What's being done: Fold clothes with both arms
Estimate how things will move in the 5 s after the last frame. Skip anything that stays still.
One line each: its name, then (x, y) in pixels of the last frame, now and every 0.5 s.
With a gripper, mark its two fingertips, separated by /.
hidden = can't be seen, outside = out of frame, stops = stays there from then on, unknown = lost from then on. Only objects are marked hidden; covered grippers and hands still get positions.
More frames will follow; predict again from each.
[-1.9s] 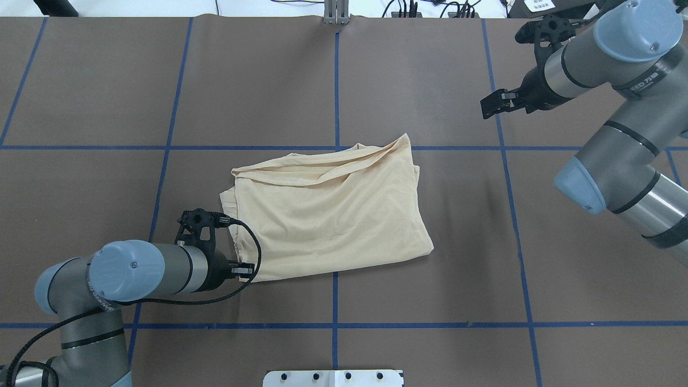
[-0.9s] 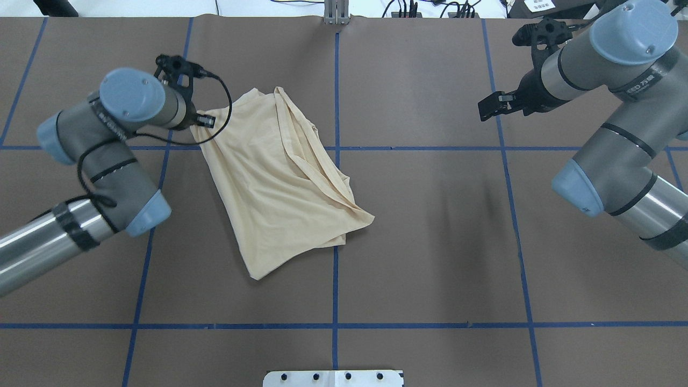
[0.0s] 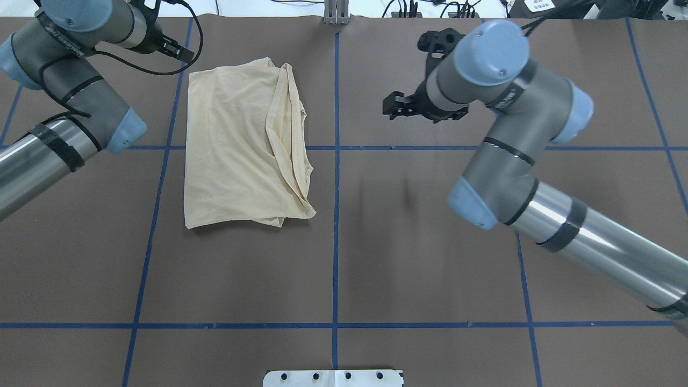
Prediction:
cream folded shirt: (244, 147) (244, 147) (244, 147) (244, 147) (244, 147) (244, 147) (255, 152) (279, 165) (308, 185) (319, 192) (319, 192)
robot's left gripper: (159, 41)/(188, 57) (146, 43)/(180, 63) stops
robot's right gripper: (389, 116)/(429, 119) (306, 128)/(343, 138) (290, 150)/(321, 158) (293, 162)/(314, 167) (296, 166)/(316, 171) (301, 168)/(310, 170) (307, 168)/(307, 168) (355, 189)/(356, 189) (381, 212)/(382, 212) (362, 201)/(388, 203) (335, 209)/(375, 208)

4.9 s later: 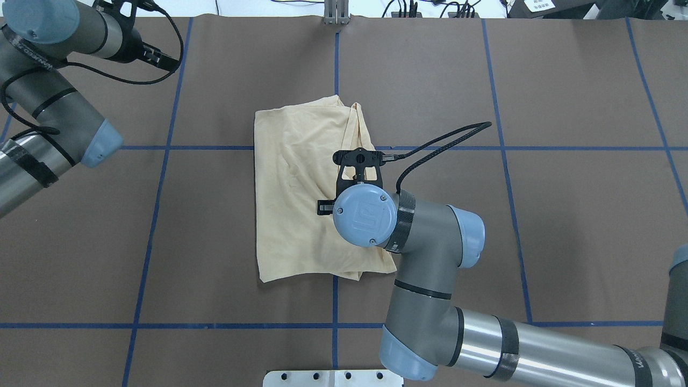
robot's left gripper: (141, 46)/(176, 65) (141, 46)/(176, 65) (141, 46)/(176, 65) (141, 46)/(176, 65) (141, 46)/(176, 65) (141, 46)/(176, 64) (141, 46)/(176, 65) (148, 55)/(182, 72) (167, 124)/(201, 132) (222, 219)/(258, 218) (246, 257)/(276, 254)
robot's right gripper: (334, 206)/(375, 207) (347, 219)/(382, 209) (357, 219)/(376, 212) (365, 218)/(367, 217) (366, 219)/(366, 219) (384, 219)/(384, 219) (407, 225)/(408, 225) (394, 199)/(423, 193) (406, 177)/(447, 173) (466, 198)/(504, 194) (477, 201)/(515, 197)

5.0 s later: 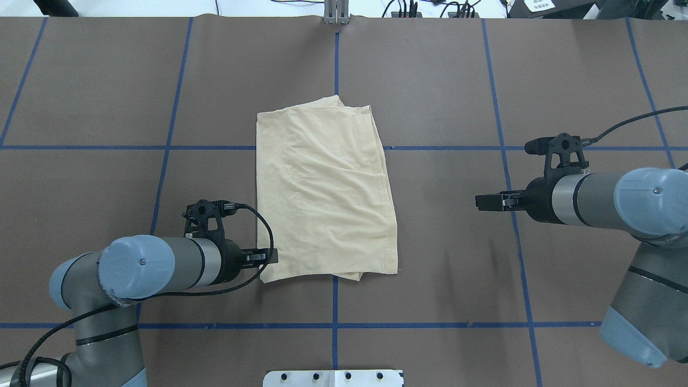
robot's left gripper: (247, 258)/(276, 255) (259, 269)/(276, 267) (260, 269)/(277, 268) (269, 268)/(272, 268) (271, 268)/(271, 267) stops
robot's right gripper: (477, 201)/(515, 197) (476, 199)/(513, 196) (475, 199)/(513, 195) (473, 198)/(510, 195) (444, 188)/(483, 189) (377, 201)/(416, 215) (353, 229)/(382, 245) (355, 239)/(382, 255) (350, 239)/(374, 253) (351, 241)/(365, 249) (358, 244)/(360, 245)

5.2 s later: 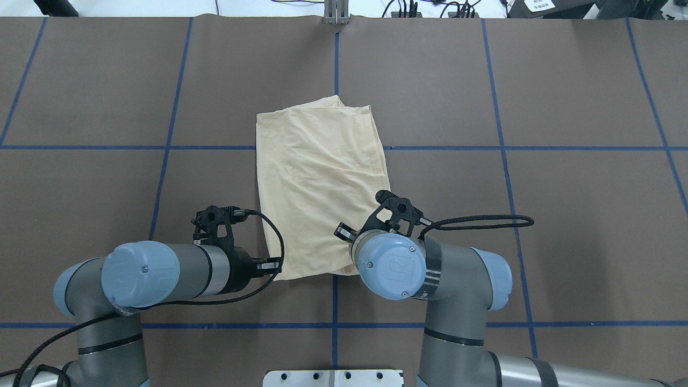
cream folded shirt: (324, 189) (330, 208) (335, 224) (332, 202) (332, 197) (332, 194) (333, 192) (333, 190) (333, 190) (333, 188) (335, 185)
robot's left gripper: (276, 267)/(276, 267) (275, 278)/(276, 278) (279, 271)/(280, 271) (280, 216)/(281, 216) (275, 170)/(275, 170) (270, 164)/(270, 164) (260, 149)/(270, 150) (211, 120)/(246, 132) (205, 117)/(240, 130) stops
robot's right gripper: (360, 242)/(361, 243) (374, 263)/(376, 264) (378, 249)/(380, 251) (368, 203)/(370, 204) (360, 170)/(362, 171) (354, 155)/(355, 156) (351, 138)/(369, 144) (319, 149)/(360, 162) (315, 188)/(350, 198) (343, 159)/(365, 163) (353, 115)/(376, 117)

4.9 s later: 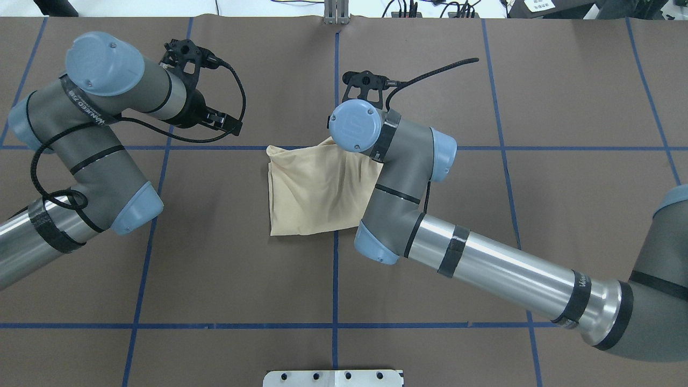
robot's left gripper: (202, 118)/(237, 131) (199, 120)/(235, 133) (158, 131)/(196, 146) (42, 97)/(81, 123) outside outside outside outside outside outside outside
robot's right gripper: (351, 125)/(373, 128) (347, 97)/(383, 101) (402, 104)/(444, 107) (562, 126)/(608, 121) outside outside outside stops

